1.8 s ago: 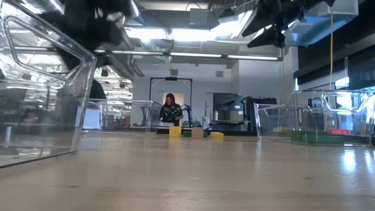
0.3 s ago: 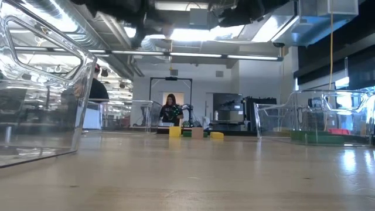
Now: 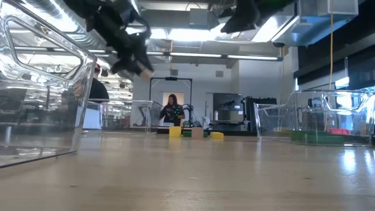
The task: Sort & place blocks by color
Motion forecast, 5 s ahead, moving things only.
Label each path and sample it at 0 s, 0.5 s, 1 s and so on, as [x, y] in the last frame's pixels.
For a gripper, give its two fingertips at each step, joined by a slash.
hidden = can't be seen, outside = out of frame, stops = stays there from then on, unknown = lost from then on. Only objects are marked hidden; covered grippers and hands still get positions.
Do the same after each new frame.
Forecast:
small natural wood block: [146, 74] [129, 92] [118, 97] [118, 115] [121, 123] [121, 126] stops
robot's left gripper: [148, 75]/[152, 71] [129, 93]/[136, 91] [120, 97]/[127, 97] [118, 114]/[124, 114] [121, 121]/[128, 122] [121, 117]/[133, 116] [148, 48]/[154, 40] [143, 20]/[142, 5] [143, 20]/[143, 5] [143, 17]/[142, 2] [142, 14]/outside
robot's right gripper: [220, 33]/[226, 34] [233, 63]/[241, 69] [235, 65]/[244, 71] [235, 65]/[245, 72] [236, 65]/[245, 72] [235, 65]/[245, 72] [229, 56]/[236, 65] [224, 42]/[227, 55] [221, 44]/[228, 58] [199, 81]/[212, 89] [192, 123]/[209, 126]

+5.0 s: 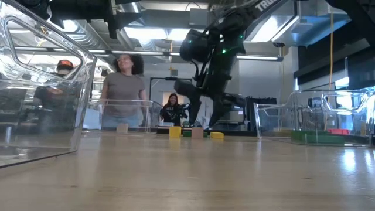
long natural wood block: [197, 132] [196, 132] [202, 126] [197, 64] [187, 12] [184, 3] [166, 8] [142, 18] [139, 32] [111, 93] [110, 113]
robot's left gripper: [142, 14]/outside [142, 12]/outside [142, 13]/outside [147, 15]/outside [174, 9]/outside outside [180, 5]/outside [145, 10]/[144, 3] [143, 31]/[146, 26] [117, 93]/[119, 92] [116, 113]/[118, 114]
robot's right gripper: [192, 123]/[209, 126] [188, 137]/[205, 140] [198, 137]/[206, 137] [193, 66]/[197, 73] [181, 3]/[182, 12] outside/[181, 5] [186, 3]/[189, 19] [212, 8]/[217, 30] [213, 7]/[218, 29] [214, 12]/[219, 33] [213, 13]/[220, 34]

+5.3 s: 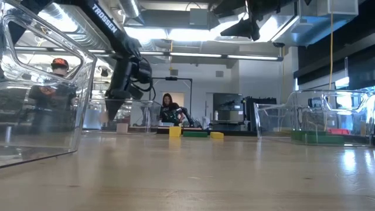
long natural wood block: [105, 117] [103, 121] [104, 128] stops
robot's left gripper: [111, 117]/[112, 117] [108, 121]/[109, 122] [108, 115]/[108, 117] [147, 66]/[153, 59] outside outside stops
robot's right gripper: [213, 14]/[220, 35] [213, 14]/[220, 35] [213, 14]/[220, 35] [213, 14]/[220, 34] [212, 11]/[219, 31] [212, 10]/[218, 30] outside/[262, 16] outside outside outside outside

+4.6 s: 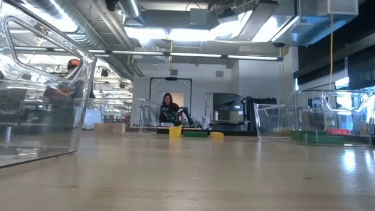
yellow block: hidden hidden [338, 26] hidden hidden [190, 11] [144, 2] [67, 10] [42, 35] hidden hidden
robot's right gripper: outside outside outside outside/[211, 13] outside outside outside/[132, 1] outside/[51, 13] [16, 11]/[46, 47] outside/[107, 26] [242, 36]/[241, 54]

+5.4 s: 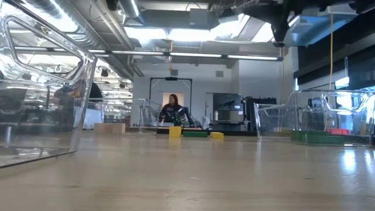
robot's left gripper: outside outside [158, 0]/outside stops
robot's right gripper: outside/[240, 11] outside/[237, 15] [235, 2]/[236, 18] [261, 0]/[259, 22] outside outside outside outside outside/[348, 124] outside outside

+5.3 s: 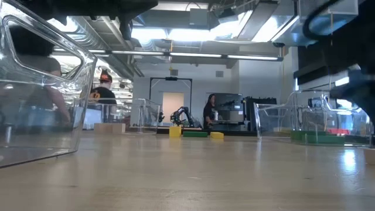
flat natural wood block: [372, 157] [353, 137] [303, 84] [187, 14] [185, 11] [184, 7] [184, 7] [171, 6] [144, 4] [135, 19] [138, 50]
robot's left gripper: [158, 2]/[158, 2] [158, 2]/[158, 2] [158, 2]/[158, 2] [159, 9]/[158, 4] [171, 7]/outside [183, 7]/outside [185, 0]/outside [180, 6]/outside outside outside [145, 39]/[148, 34]
robot's right gripper: outside outside [311, 89]/[302, 97] [183, 12]/[184, 24] [180, 6]/[182, 16] [179, 0]/[180, 11] outside/[180, 10] outside/[183, 14] outside/[212, 22] stops

